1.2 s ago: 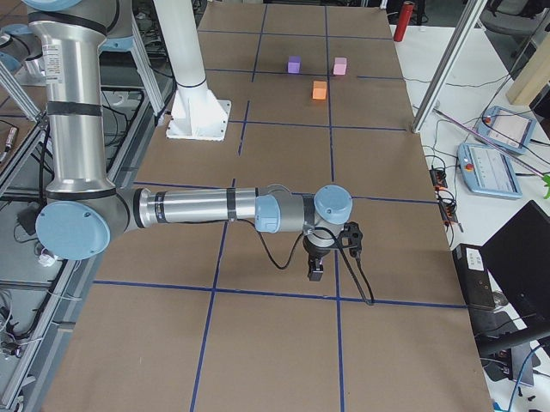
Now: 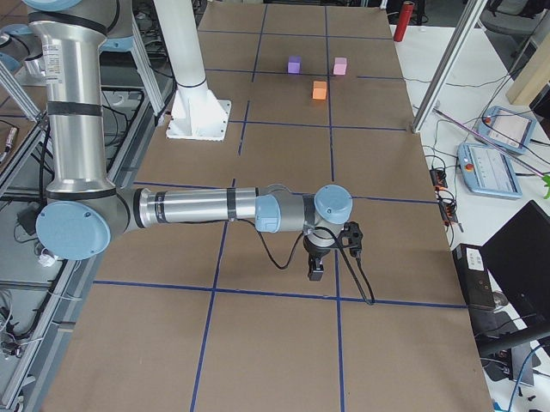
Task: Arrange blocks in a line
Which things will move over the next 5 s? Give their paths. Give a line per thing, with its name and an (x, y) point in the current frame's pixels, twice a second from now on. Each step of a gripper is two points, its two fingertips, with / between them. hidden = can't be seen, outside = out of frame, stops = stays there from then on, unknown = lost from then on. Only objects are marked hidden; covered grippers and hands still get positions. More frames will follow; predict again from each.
orange block: (320, 90) (320, 90) (320, 90) (320, 90) (320, 90) (320, 90) (319, 74) (320, 62) stops
right gripper: outside outside outside (328, 83)/(328, 79) (324, 88)/(324, 83) (320, 92)/(320, 86) (320, 77)/(320, 72) (320, 65)/(320, 59) (320, 63)/(320, 58) (321, 65)/(321, 59) outside

